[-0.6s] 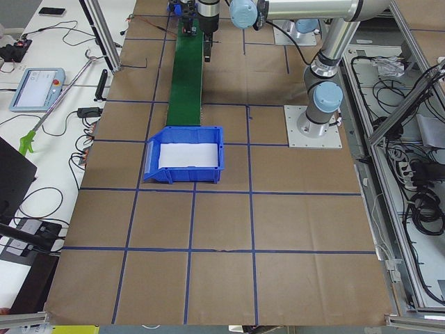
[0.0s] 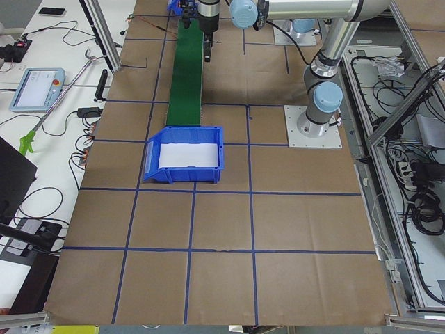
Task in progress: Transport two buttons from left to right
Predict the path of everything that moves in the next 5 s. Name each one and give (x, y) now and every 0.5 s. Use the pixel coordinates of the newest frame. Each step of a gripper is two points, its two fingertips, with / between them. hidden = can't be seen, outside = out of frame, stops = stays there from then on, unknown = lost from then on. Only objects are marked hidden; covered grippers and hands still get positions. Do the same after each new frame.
robot's right gripper: (186, 8)/(187, 4) outside outside outside outside (189, 4)/outside (188, 1)/outside outside outside outside outside

